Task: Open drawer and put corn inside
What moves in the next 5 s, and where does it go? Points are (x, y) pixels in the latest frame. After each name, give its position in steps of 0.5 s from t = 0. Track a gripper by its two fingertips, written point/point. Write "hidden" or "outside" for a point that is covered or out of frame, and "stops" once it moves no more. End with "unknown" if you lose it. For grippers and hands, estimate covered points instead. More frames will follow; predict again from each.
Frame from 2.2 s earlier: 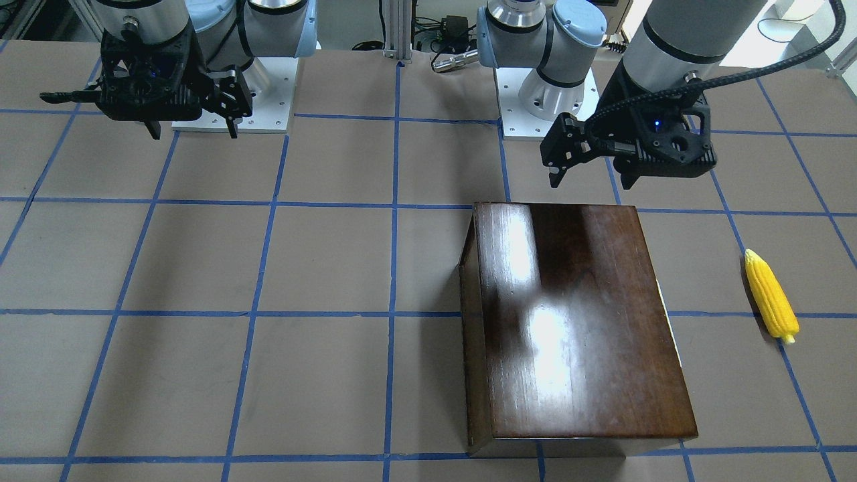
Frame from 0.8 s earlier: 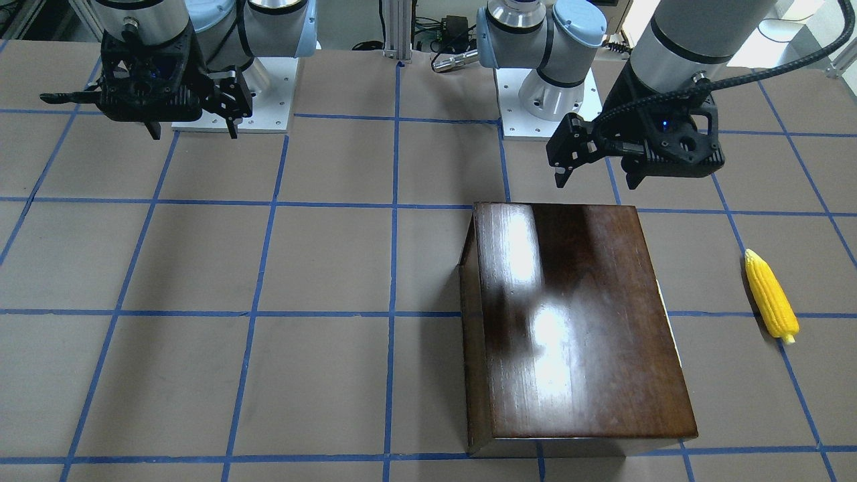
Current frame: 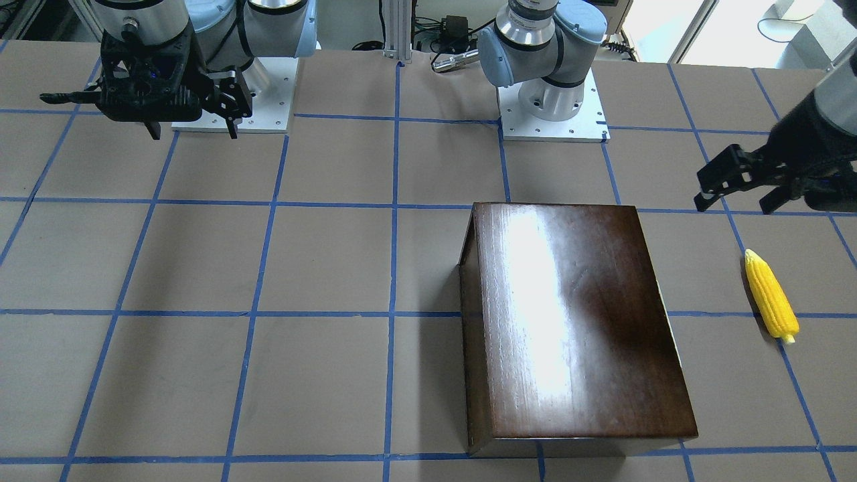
wooden drawer with pale interior: (584, 324) (584, 324) (584, 324) (584, 324) (584, 324) (584, 324) (584, 324) (584, 324) (588, 324) (605, 324) (622, 324)
robot's left gripper: (759, 210)/(699, 207) (808, 231)/(750, 225) (787, 275)/(736, 269) (758, 298)/(711, 289) (724, 316)/(684, 303) (704, 324)/(666, 313) (692, 329)/(655, 317) (686, 331)/(650, 320) (688, 332)/(652, 321) (697, 329)/(660, 319) (718, 324)/(682, 315)

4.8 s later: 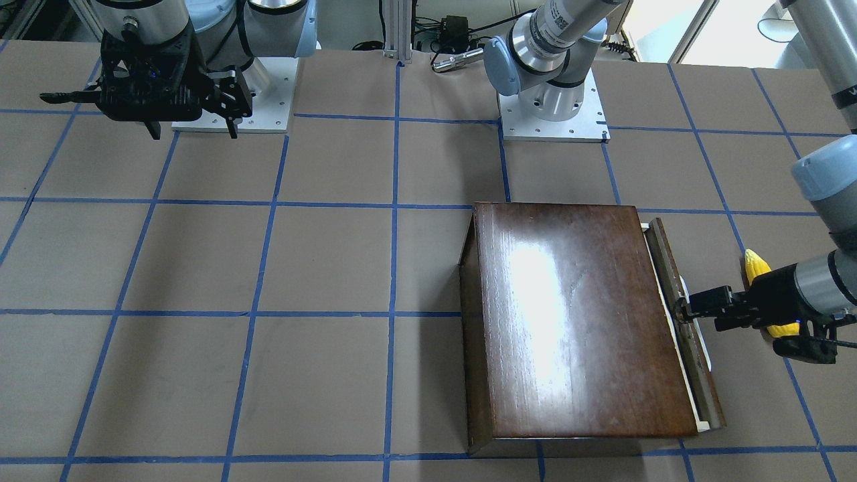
wooden drawer with pale interior: (616, 324) (635, 324) (651, 324) (658, 324) (666, 324) stops
robot's left gripper: (712, 325)/(675, 316) (730, 320)/(695, 313) (744, 316)/(710, 310) (753, 311)/(720, 306) (756, 310)/(722, 305) (764, 308)/(729, 303) (801, 299)/(759, 295) (829, 295)/(782, 295) (811, 309)/(765, 308) (794, 310)/(750, 308) (788, 311)/(745, 310)

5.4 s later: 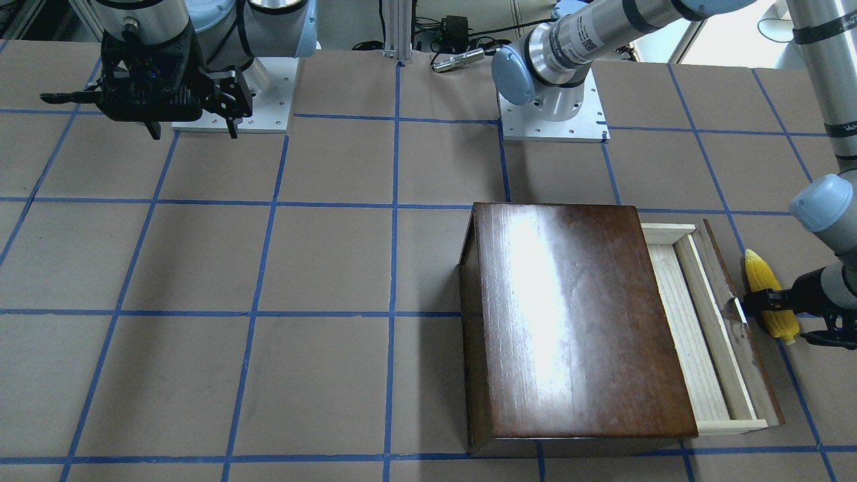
yellow corn cob: (770, 295) (768, 296) (776, 292) (791, 285) (808, 278) (824, 271) (782, 276) (740, 281) (716, 292) (708, 307) (700, 322)
robot's left gripper: (786, 311)/(743, 309) (775, 311)/(745, 310) (764, 311)/(755, 311) (761, 311)/(759, 311) (774, 307)/(773, 307) (799, 296)/(797, 296) (750, 305)/(748, 305) (707, 308)/(704, 308) (733, 308)/(683, 305) (740, 302)/(680, 299) (682, 257)/(615, 259)

